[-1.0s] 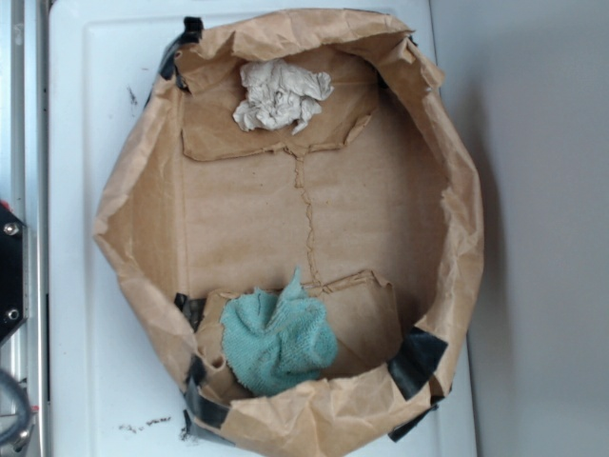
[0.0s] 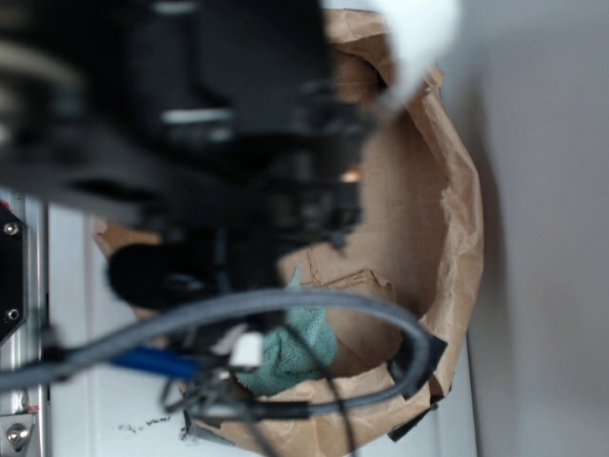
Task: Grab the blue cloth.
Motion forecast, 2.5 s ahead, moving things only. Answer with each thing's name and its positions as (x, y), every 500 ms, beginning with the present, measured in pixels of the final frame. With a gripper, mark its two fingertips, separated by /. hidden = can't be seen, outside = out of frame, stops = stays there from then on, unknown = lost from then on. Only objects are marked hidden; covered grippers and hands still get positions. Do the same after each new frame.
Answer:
teal blue cloth: (278, 339) (278, 339) (278, 339) (279, 338) (285, 328) (290, 313)
black robot gripper: (233, 224)/(309, 209) (257, 259)/(325, 261) (257, 295)/(319, 309) (263, 314)/(309, 336) (282, 305)/(309, 317) (285, 281)/(309, 287)

